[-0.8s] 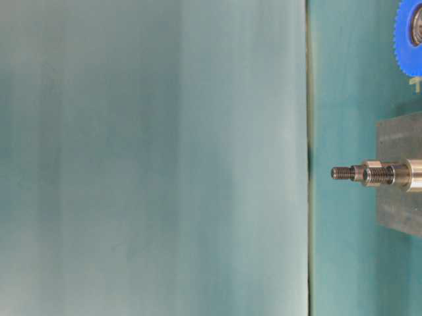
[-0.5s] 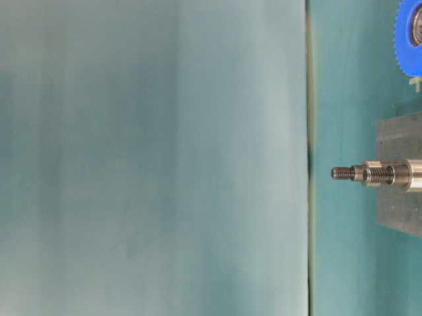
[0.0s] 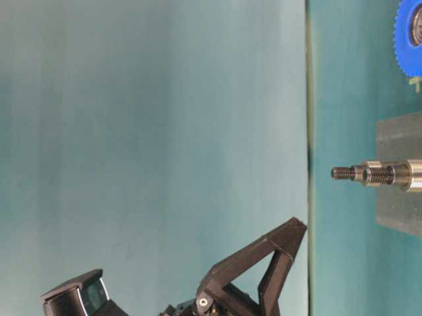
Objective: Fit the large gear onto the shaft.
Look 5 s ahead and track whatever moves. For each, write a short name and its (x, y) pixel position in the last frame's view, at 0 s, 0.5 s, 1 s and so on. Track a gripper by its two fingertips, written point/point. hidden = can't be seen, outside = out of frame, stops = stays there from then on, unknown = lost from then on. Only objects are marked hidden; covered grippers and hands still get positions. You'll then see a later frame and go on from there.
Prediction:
large blue gear: (421, 28) (421, 28) (421, 28) (421, 28) (421, 28) (410, 39) (345, 100) (322, 137) (329, 156) (337, 172) (350, 172)
left gripper: (305, 226)/(296, 219) (320, 296)/(313, 289) outside outside outside outside outside outside outside outside outside
right gripper: outside (330, 1)/(326, 0) (405, 25)/(393, 23) (412, 24)/(402, 22) (417, 22)/(411, 21) (409, 32)/(404, 31) (338, 96)/(331, 91) (312, 134)/(304, 126) (320, 155)/(311, 143) (326, 170)/(316, 155) (330, 164)/(315, 147)

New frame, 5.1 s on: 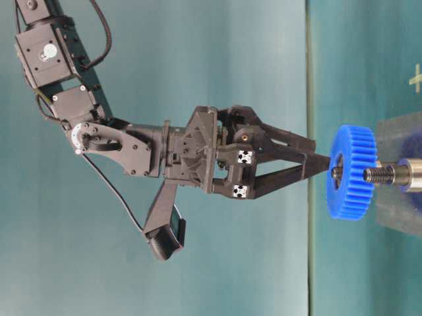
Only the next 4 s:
right gripper: (330, 163)/(315, 145) (324, 177)/(309, 160) (318, 192)/(302, 174) (297, 178)/(284, 164) (274, 117)/(268, 110) (274, 61)/(271, 58) (258, 34)/(255, 32) outside outside

